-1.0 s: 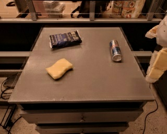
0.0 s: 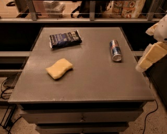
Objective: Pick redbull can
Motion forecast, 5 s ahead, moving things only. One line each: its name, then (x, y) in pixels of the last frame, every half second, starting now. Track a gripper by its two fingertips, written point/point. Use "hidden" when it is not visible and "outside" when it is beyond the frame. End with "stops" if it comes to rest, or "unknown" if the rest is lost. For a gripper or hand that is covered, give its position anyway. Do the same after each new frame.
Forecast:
Red Bull can: (116, 51) (116, 51) (116, 51) (116, 51) (116, 51) (116, 51) (116, 51) (115, 51) (114, 51) (108, 54) (108, 49)
robot gripper: (139, 69)/(147, 32) (129, 61)/(143, 28) (122, 60)/(138, 29) (111, 58)/(128, 31) (103, 56)/(120, 32) (102, 56)/(120, 34) (103, 55)/(121, 35) (101, 56)/(119, 39) (99, 59)/(117, 43) (103, 57)/(110, 49) (104, 52)/(110, 45)

